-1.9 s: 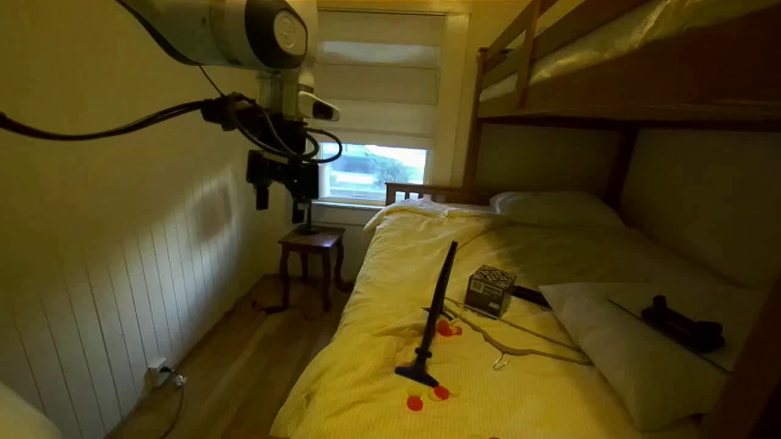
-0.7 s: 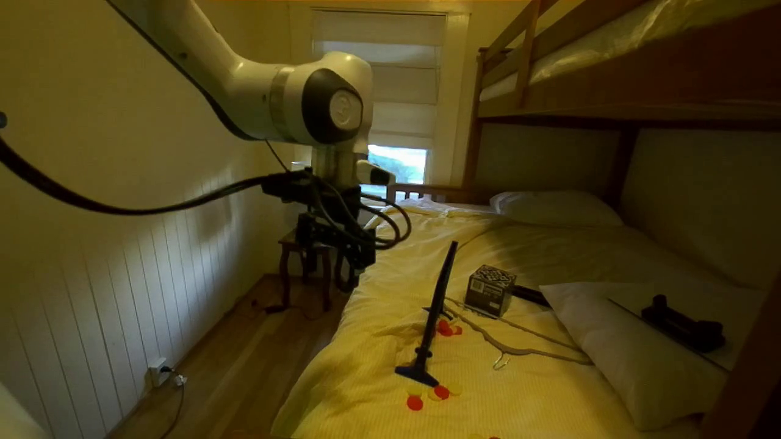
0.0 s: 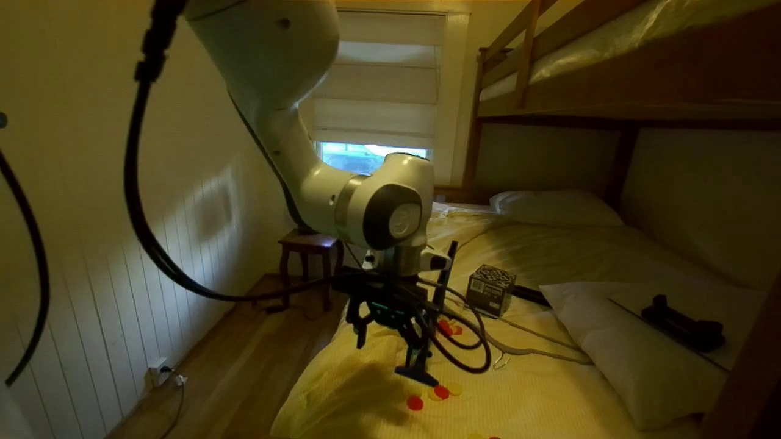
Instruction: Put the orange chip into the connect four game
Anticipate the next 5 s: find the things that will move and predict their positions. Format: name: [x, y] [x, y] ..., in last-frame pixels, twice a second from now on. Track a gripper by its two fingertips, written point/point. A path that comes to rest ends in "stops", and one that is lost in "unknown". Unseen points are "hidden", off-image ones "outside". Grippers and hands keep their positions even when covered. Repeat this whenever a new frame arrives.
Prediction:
gripper: [408, 362]/[364, 347] [415, 383]/[371, 366] [416, 394]/[371, 378] [434, 412]/[389, 400] [436, 406]/[394, 397] [424, 406]/[402, 402] [422, 406]/[407, 403] [424, 406]/[408, 402] [430, 411]/[409, 403] [432, 414]/[404, 400] [433, 415]/[395, 395]

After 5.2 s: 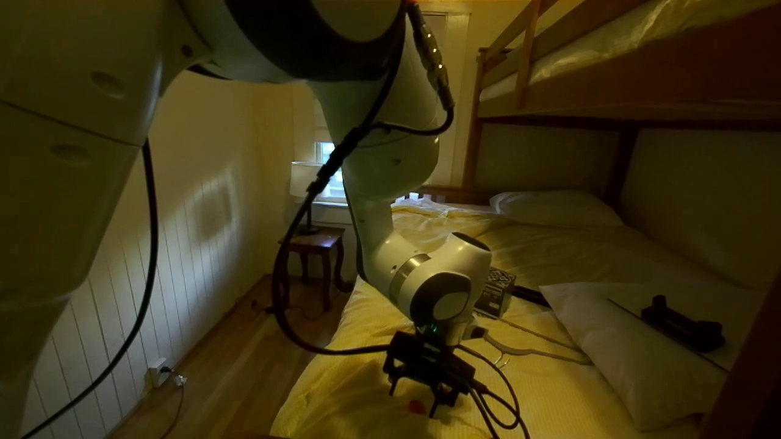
gripper: [431, 414]/[395, 395] [425, 406]/[389, 388] [420, 403]/[384, 387] [425, 409]/[388, 395] [427, 409]/[391, 397] [425, 409]/[394, 399] [425, 408]/[401, 400] [428, 407]/[404, 399] [425, 404]/[411, 400] stops

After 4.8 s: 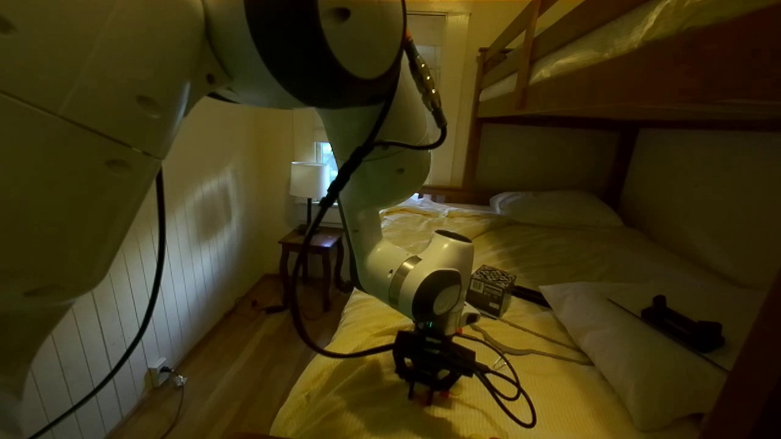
orange chip: [425, 399] [424, 398] [423, 398] [422, 396] [422, 395] [417, 396] [421, 378] [435, 340] [440, 301] [435, 279] [434, 266]
gripper: [429, 401]/[412, 396] [429, 399]/[414, 395] [429, 399]/[415, 395] [428, 397]/[416, 394] [424, 396]/[421, 395] [421, 399]/[417, 398] [424, 381]/[420, 380] [439, 335]/[435, 335] [444, 289]/[440, 288] [438, 261]/[434, 260] [438, 262]/[434, 261]

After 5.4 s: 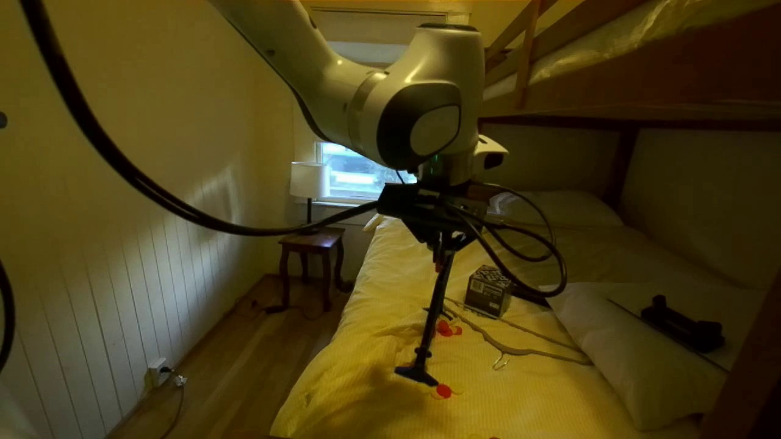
gripper: [443, 261]/[440, 261] [446, 268]/[443, 267] [445, 264]/[441, 263] [445, 265]/[442, 264] [446, 267]/[443, 266] [447, 270]/[444, 269] [445, 271]/[441, 270] [447, 274]/[444, 273] [452, 275]/[437, 270] [464, 273]/[428, 261] [468, 264]/[427, 248]

